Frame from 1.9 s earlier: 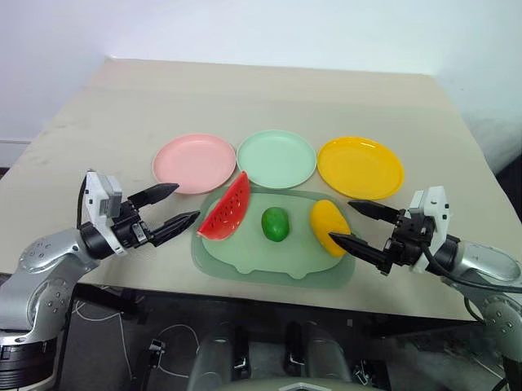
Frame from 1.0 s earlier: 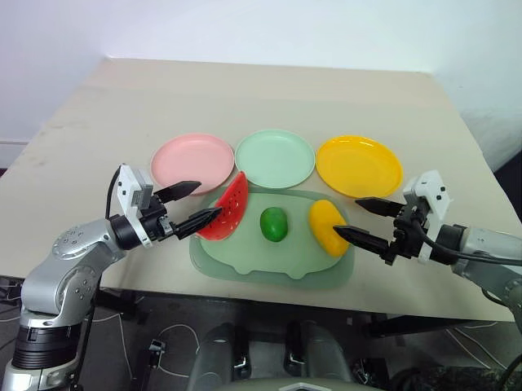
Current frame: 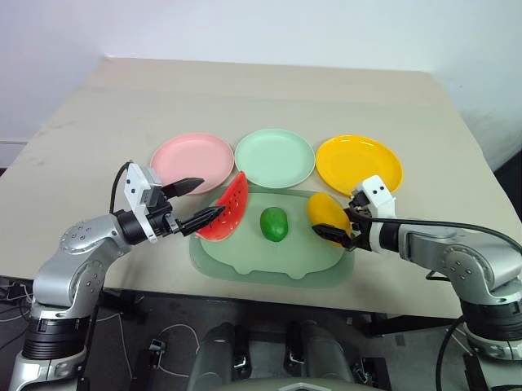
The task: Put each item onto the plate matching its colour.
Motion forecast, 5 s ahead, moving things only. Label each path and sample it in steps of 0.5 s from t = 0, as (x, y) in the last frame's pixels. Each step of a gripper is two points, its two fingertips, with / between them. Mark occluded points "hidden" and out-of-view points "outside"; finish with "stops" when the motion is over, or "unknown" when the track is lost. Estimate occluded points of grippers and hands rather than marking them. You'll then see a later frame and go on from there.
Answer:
yellow mango: (329, 218) (338, 193) (351, 169) (359, 155) (359, 155) (359, 155) (359, 155) (359, 155) (359, 155) (359, 155) (354, 154)
green lime: (274, 224) (274, 224) (269, 223) (266, 223) (265, 224) (265, 224) (260, 226) (257, 222) (263, 199) (273, 166) (272, 155)
red watermelon slice: (226, 210) (224, 210) (220, 211) (217, 211) (216, 212) stops
left gripper: (204, 180)/(225, 206) (201, 180)/(222, 206) (197, 181)/(219, 205) (194, 180)/(217, 205) (192, 180)/(215, 205) (188, 181)/(211, 205) (187, 179)/(210, 204) (190, 177)/(212, 202) (189, 175)/(212, 200) (187, 173)/(211, 197) (185, 169)/(210, 194)
right gripper: (335, 208)/(312, 227) (343, 186)/(319, 206) (353, 161)/(331, 180) (359, 146)/(337, 163) (353, 144)/(326, 156) (308, 177)/(284, 189) (274, 208)/(252, 221) (265, 213)/(246, 231) (270, 192)/(253, 207) (280, 161)/(264, 174) (278, 150)/(261, 163)

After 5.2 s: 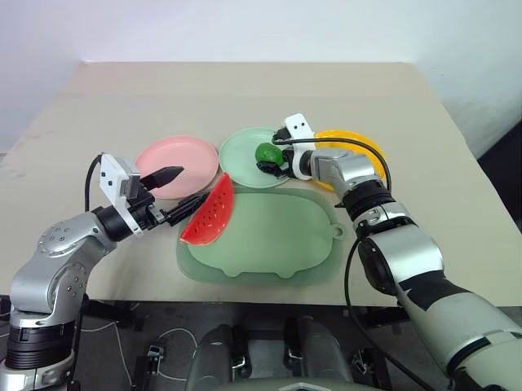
yellow mango: (352, 154) (352, 154) (354, 154) (357, 155) (362, 156) stops
green lime: (269, 156) (261, 162) (261, 167) (259, 171) (263, 171) (263, 171) (267, 171) stops
red watermelon slice: (210, 213) (210, 213) (212, 213) (215, 212) (219, 211) (219, 211) (217, 212) (218, 207) (197, 169) (174, 135) (184, 140)
left gripper: (184, 168)/(210, 192) (187, 171)/(211, 196) (184, 170)/(208, 196) (181, 170)/(206, 195) (177, 174)/(203, 199) (185, 178)/(216, 195) (211, 189)/(237, 212) (213, 200)/(232, 210) (190, 168)/(212, 173) (170, 137)/(188, 141) (173, 134)/(197, 141)
right gripper: (275, 151)/(256, 165) (284, 135)/(261, 150) (301, 156)/(280, 174) (318, 176)/(298, 197) (316, 183)/(298, 208) (309, 188)/(291, 218) (312, 178)/(293, 212) (313, 179)/(293, 214) (309, 178)/(290, 213) (312, 181)/(294, 214) (315, 181)/(295, 215)

